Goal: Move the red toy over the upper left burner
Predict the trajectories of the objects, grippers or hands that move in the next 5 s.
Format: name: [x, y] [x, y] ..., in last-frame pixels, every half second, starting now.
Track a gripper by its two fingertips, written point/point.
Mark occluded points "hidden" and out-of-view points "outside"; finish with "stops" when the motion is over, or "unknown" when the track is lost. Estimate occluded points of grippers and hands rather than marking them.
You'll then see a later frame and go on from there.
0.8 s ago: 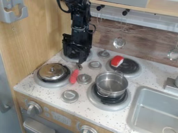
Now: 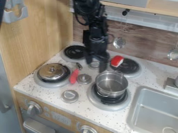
red and white toy sushi: [117, 61] [117, 61] [117, 61] [117, 62] [110, 60] [95, 55] [81, 45] [77, 49] [75, 50] stops
black robot gripper: [89, 64]/[102, 72] [98, 56]/[112, 63] [105, 57]/[119, 64] [110, 60]/[124, 66] [105, 59]/[116, 64] [91, 54]/[101, 59] [77, 47]/[86, 49] [72, 50]/[82, 52] [68, 51]/[80, 54] [65, 48]/[80, 53] [64, 48]/[80, 53]

